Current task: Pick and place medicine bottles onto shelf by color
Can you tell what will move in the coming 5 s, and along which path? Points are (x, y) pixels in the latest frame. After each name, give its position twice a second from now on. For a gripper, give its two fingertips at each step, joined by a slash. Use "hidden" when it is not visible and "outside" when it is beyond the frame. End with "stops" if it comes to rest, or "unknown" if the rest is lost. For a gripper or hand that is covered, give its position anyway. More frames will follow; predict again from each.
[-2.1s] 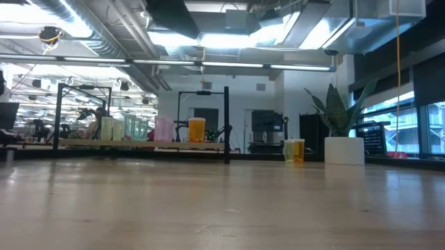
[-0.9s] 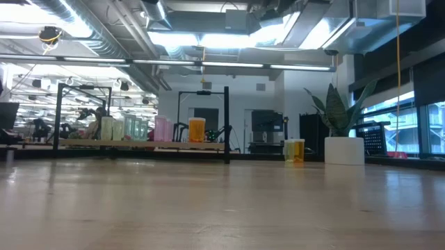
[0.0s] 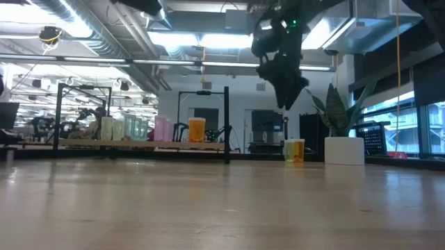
robot's right gripper: (278, 108)/(286, 110) (297, 126)/(290, 127) (293, 137)/(285, 136) (290, 138)/(282, 137) (290, 138)/(283, 137) (290, 138)/(282, 137) (293, 144)/(286, 143) (295, 146)/(287, 144) stops

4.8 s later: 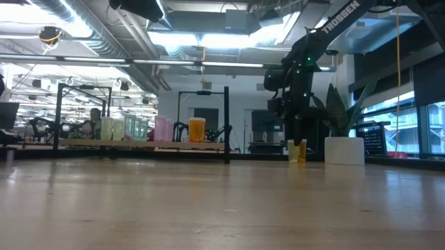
pale yellow medicine bottle: (293, 151) (293, 151) (293, 138) (259, 94) (224, 49) (202, 89) (209, 136) (210, 147) (208, 148) stops
robot's left gripper: (158, 21)/(162, 17) (158, 21)/(162, 17) (157, 22)/(161, 18) (151, 28)/(155, 24) (150, 28)/(153, 24) (148, 25)/(149, 19) (147, 22)/(148, 15) (147, 21)/(148, 15) (147, 21)/(148, 15) (147, 22)/(148, 15) (148, 21)/(146, 11)
robot's right gripper: (295, 146)/(289, 145) (294, 146)/(290, 145) (293, 133)/(290, 133) (279, 92)/(276, 94) (237, 40)/(235, 43) (204, 76)/(203, 79) (210, 128)/(208, 128) (213, 139)/(210, 138) (209, 138)/(206, 138) (217, 131)/(213, 132) (231, 56)/(228, 66)

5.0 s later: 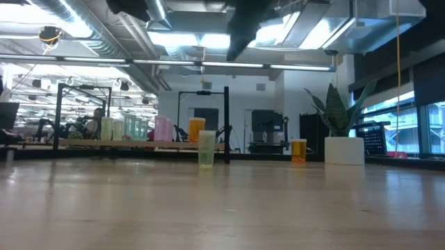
robot's left gripper: (148, 21)/(146, 11) (183, 38)/(182, 29) (203, 75)/(205, 69) (202, 83)/(205, 78) (203, 94)/(204, 89) (207, 101)/(210, 95) (204, 104)/(211, 98) (206, 131)/(212, 132) (210, 141)/(215, 143) (207, 143)/(210, 144) (207, 144)/(209, 144)
robot's right gripper: (231, 56)/(228, 66) outside outside outside outside outside outside outside stops

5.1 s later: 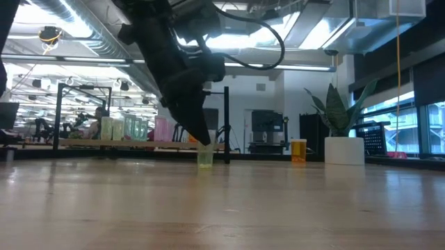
pale yellow medicine bottle: (206, 149) (172, 99) (134, 81) (108, 94) (91, 107) (93, 118) (94, 123) stops
robot's left gripper: (207, 143)/(208, 143) (180, 86)/(183, 83) (116, 68)/(121, 67) (91, 80)/(98, 80) (84, 106)/(92, 107) (89, 114)/(97, 115) (92, 120)/(99, 121) stops

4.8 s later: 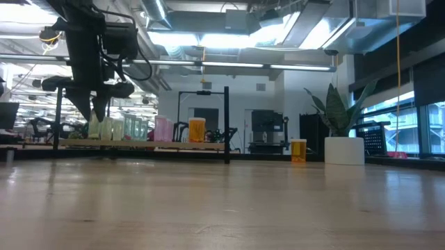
robot's left gripper: (93, 120)/(101, 121) (92, 120)/(102, 121) (92, 127)/(102, 128) (90, 127)/(106, 127) (87, 112)/(107, 112) (116, 62)/(127, 58) (135, 26)/(132, 16) (146, 22)/(143, 11) (158, 13)/(160, 0) (158, 21)/(164, 11) (161, 28)/(165, 18)
robot's right gripper: outside outside outside outside outside outside outside outside/(261, 2) (274, 73)/(285, 77) (284, 124)/(291, 123) (287, 128)/(292, 127)

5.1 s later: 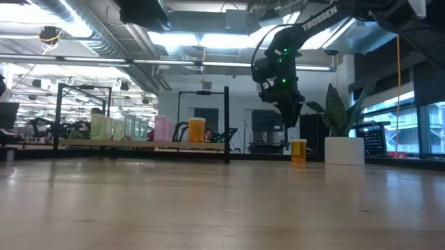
orange medicine bottle: (299, 151) (299, 151) (299, 151) (299, 151) (299, 151) (299, 151) (299, 151) (299, 151) (299, 150) (297, 149) (296, 129)
robot's right gripper: (288, 128)/(292, 127) (291, 128)/(294, 127) (282, 119)/(281, 117) (288, 121)/(288, 120) (285, 121)/(286, 122) (294, 130)/(295, 128) (297, 143)/(297, 140) (298, 149)/(298, 147) (298, 148)/(298, 147) (296, 148)/(296, 147) (298, 136)/(295, 137)

